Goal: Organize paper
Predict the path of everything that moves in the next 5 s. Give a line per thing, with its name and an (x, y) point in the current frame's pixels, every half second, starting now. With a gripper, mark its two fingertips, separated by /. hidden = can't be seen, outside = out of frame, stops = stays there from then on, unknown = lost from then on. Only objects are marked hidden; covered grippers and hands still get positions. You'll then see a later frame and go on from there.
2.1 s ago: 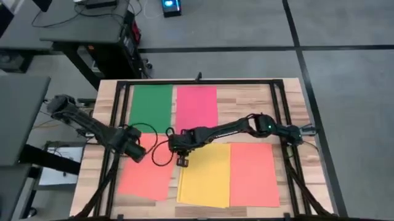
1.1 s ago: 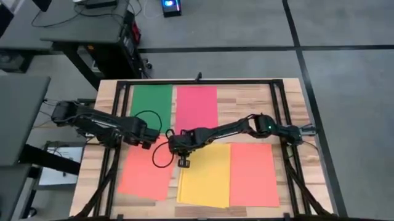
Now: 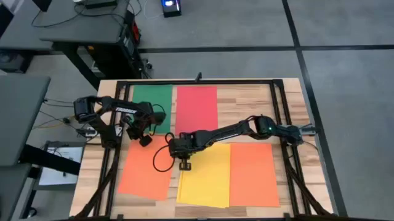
left gripper: (137, 131)/(138, 130) (135, 133)/(136, 131) (134, 134)/(135, 133) (133, 134)/(134, 133) (132, 135)/(134, 133) (133, 135)/(134, 134) (133, 136)/(134, 135) (134, 137)/(135, 136) (136, 137)/(138, 136) (142, 135)/(143, 134) (146, 137)/(147, 136)
right gripper: (176, 150)/(176, 149) (175, 150)/(175, 148) (175, 149)/(175, 148) (174, 149)/(174, 147) (174, 148)/(174, 146) (174, 148)/(174, 146) (173, 147)/(173, 145) (173, 146)/(173, 145) (173, 145)/(173, 144) stops

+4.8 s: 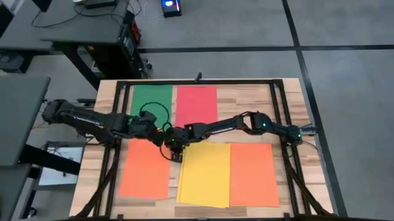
yellow paper stack: (205, 174) (205, 174) (205, 174) (204, 174) (199, 173) stops
left gripper: (145, 134)/(146, 133) (148, 141)/(150, 140) (163, 157)/(164, 155) (175, 168)/(175, 166) (171, 168)/(171, 166) (171, 168)/(171, 166) (172, 165)/(173, 163) stops
right gripper: (172, 143)/(172, 141) (173, 142)/(173, 140) (197, 154)/(197, 152) (209, 167)/(208, 165) (204, 165)/(203, 163) (202, 163)/(202, 161) (212, 164)/(212, 162) (219, 164)/(219, 162) (221, 167)/(221, 165) stops

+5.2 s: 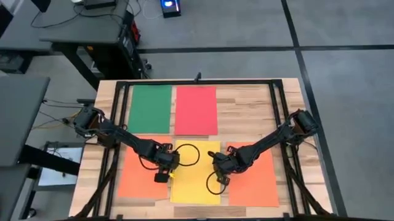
left gripper: (172, 163)/(173, 161) (173, 162)/(173, 160) (175, 160)/(175, 158) (177, 157)/(178, 155) (183, 153)/(183, 152) (190, 151)/(190, 150) (196, 152)/(196, 151) (199, 154)/(199, 153) stops
right gripper: (219, 168)/(218, 166) (219, 168)/(218, 166) (219, 164)/(219, 163) (220, 160)/(220, 158) (221, 154)/(221, 152) (223, 156)/(223, 155) (226, 171)/(226, 170) (225, 177)/(225, 175) (219, 173)/(219, 171) stops

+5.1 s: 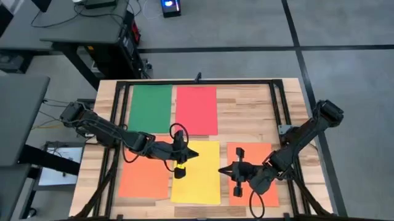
right gripper: (218, 171)/(218, 170) (218, 169)/(218, 168) (227, 178)/(227, 175) (238, 190)/(237, 184) (250, 206)/(248, 199) (251, 207)/(251, 205) (255, 209)/(255, 207) (258, 209)/(258, 208) (262, 205)/(262, 204) (267, 204)/(267, 202) (269, 206)/(269, 204)

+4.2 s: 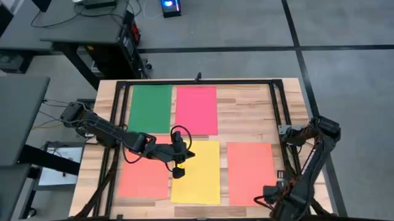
left gripper: (195, 155)/(195, 154) (195, 155)/(195, 154) (195, 155)/(195, 154) (195, 155)/(195, 154) (195, 155)/(195, 154) (195, 155)/(195, 154) (195, 155)/(195, 154) (195, 155)/(195, 154) (206, 161)/(206, 159) (225, 169)/(225, 167) (227, 168)/(227, 166)
right gripper: (265, 203)/(265, 201) (268, 205)/(268, 203) (270, 207)/(270, 205) (273, 209)/(273, 207) (272, 209)/(272, 207) (272, 209)/(272, 207) (272, 208)/(272, 206) (272, 204)/(272, 202) (273, 204)/(273, 201) (278, 207)/(277, 201) (274, 205)/(274, 198)

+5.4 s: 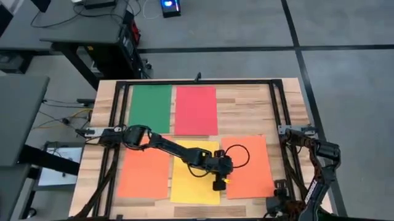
orange paper stack: (247, 166) (247, 166) (247, 166) (246, 166) (246, 165) (246, 165) (245, 164) (244, 162) (241, 160) stops
right gripper: (272, 203)/(272, 195) (272, 202)/(272, 195) (271, 201)/(271, 194) (271, 200)/(271, 193) (270, 199)/(270, 193) (266, 197)/(266, 192) (263, 194)/(264, 191) (263, 190)/(264, 187) (261, 183)/(263, 181) (260, 177)/(262, 176) (260, 177)/(262, 176)

